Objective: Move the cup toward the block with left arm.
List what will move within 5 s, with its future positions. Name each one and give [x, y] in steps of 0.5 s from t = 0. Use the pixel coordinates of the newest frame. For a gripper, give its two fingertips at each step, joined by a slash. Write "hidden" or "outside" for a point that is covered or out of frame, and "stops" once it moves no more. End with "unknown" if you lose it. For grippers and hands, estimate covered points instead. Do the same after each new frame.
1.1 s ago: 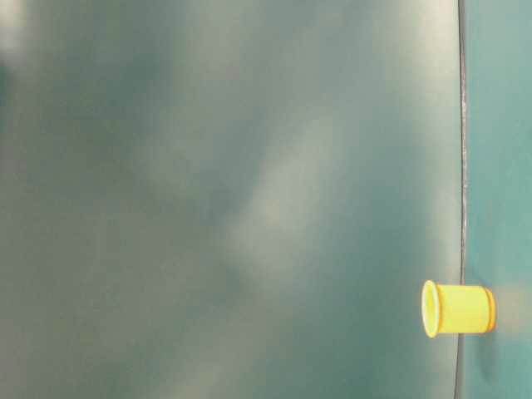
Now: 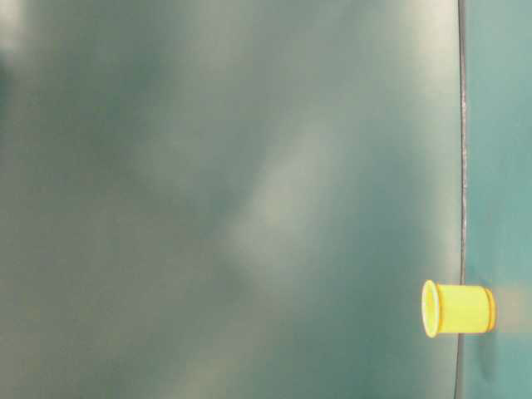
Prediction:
yellow-orange cup: [459, 309] [459, 309] [459, 309] [459, 309] [458, 307] [458, 305] [455, 305] [406, 261] [406, 190] [405, 118] [415, 49]
robot's left gripper: outside outside [372, 379]/[368, 349] [419, 354]/[428, 321] [427, 327]/[436, 291] [424, 304]/[432, 267] [431, 304]/[438, 274] [378, 256]/[385, 229] [356, 182]/[361, 153] [347, 97]/[350, 61] [370, 37]/outside

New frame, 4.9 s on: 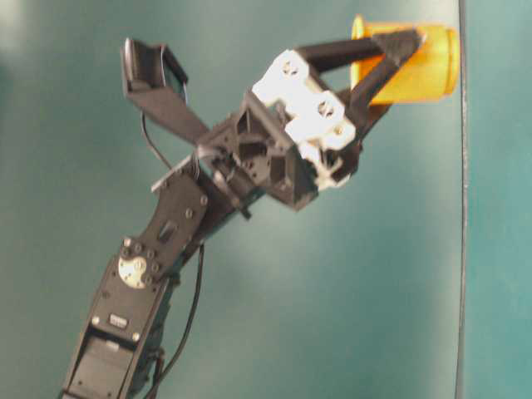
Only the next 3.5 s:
yellow-orange cup: [405, 63] [447, 0] [497, 0] [524, 0] stops
robot's left gripper: [368, 55]/[375, 12] outside outside outside stops

